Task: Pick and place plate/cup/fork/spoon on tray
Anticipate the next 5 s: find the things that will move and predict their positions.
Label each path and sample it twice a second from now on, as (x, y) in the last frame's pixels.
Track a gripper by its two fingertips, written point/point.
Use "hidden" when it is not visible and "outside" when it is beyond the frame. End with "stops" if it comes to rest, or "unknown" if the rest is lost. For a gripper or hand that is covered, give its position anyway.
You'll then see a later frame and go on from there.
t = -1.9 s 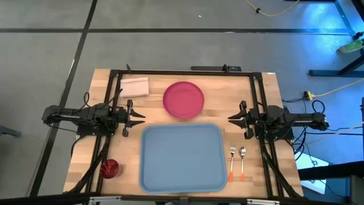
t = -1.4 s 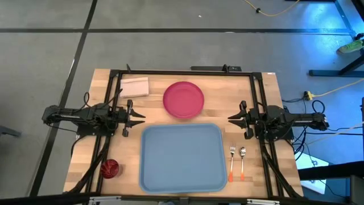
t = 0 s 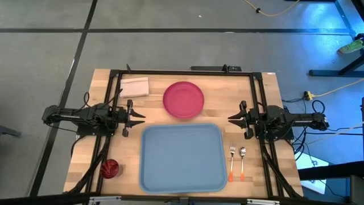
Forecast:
robot's right gripper: (229, 121)/(228, 118) (229, 121)/(228, 118) (229, 121)/(228, 118) (229, 118)/(229, 116) (232, 117)/(231, 115) (250, 107)/(250, 104) (225, 77)/(227, 75) (204, 78)/(205, 75) (200, 91)/(200, 89) (198, 110)/(198, 108) (198, 114)/(197, 112)

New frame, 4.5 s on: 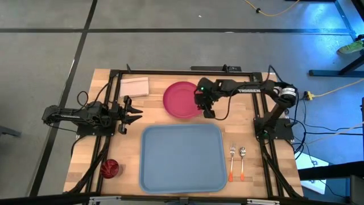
pink plate: (183, 100) (183, 100) (183, 100) (183, 100) (183, 98) (187, 94) (185, 97) (187, 119) (188, 140) (191, 157) (186, 162)
robot's right gripper: (198, 110)/(198, 108) (198, 114)/(197, 112) (198, 114)/(197, 112) (198, 115)/(197, 113) (198, 114)/(197, 112) (196, 112)/(196, 112) (192, 114)/(192, 114) (193, 139)/(193, 139) (196, 163)/(196, 163) (198, 179)/(198, 179) (195, 180)/(195, 178)

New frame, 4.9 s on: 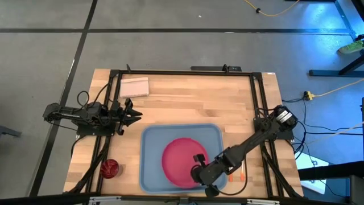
robot's right gripper: (195, 182)/(194, 180) (193, 170)/(193, 168) (219, 156)/(220, 154) (251, 161)/(253, 161) (244, 162)/(246, 162) (241, 165)/(243, 165) (240, 165)/(242, 164) (238, 167)/(240, 166) (238, 169)/(240, 169) (241, 165)/(242, 165) (237, 160)/(237, 160)

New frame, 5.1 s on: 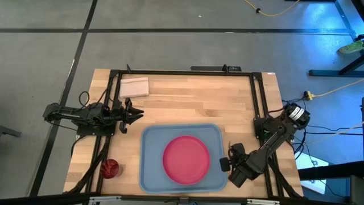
robot's right gripper: (234, 159)/(234, 159) (219, 156)/(219, 156) (218, 157)/(218, 157) (221, 150)/(221, 150) (220, 149)/(220, 149) (219, 150)/(219, 150) (218, 150)/(219, 149) (218, 149)/(219, 149) (218, 148)/(220, 148) (230, 157)/(232, 156) (237, 159)/(240, 159)

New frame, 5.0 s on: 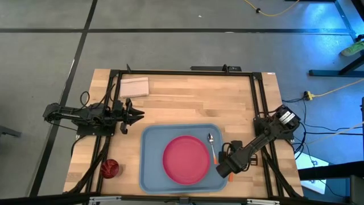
orange-handled fork: (231, 162) (231, 162) (231, 162) (231, 162) (231, 162) (231, 162) (233, 162) (231, 159) (225, 155) (219, 150) (219, 150)
robot's right gripper: (237, 159)/(240, 159) (232, 159)/(235, 159) (231, 157)/(234, 157) (228, 159)/(230, 159) (229, 158)/(231, 158) (229, 159)/(231, 159) (231, 158)/(231, 158) (235, 153)/(235, 153) (219, 146)/(219, 146) stops

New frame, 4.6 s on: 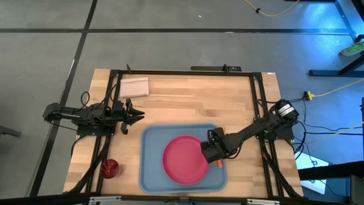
robot's right gripper: (215, 144)/(216, 144) (219, 145)/(220, 145) (219, 147)/(220, 146) (220, 146)/(221, 146) (215, 146)/(218, 146) (209, 148)/(211, 147) (215, 146)/(217, 146) (216, 148)/(217, 147) (214, 149)/(215, 149) (218, 146)/(220, 146) (220, 139)/(221, 138)

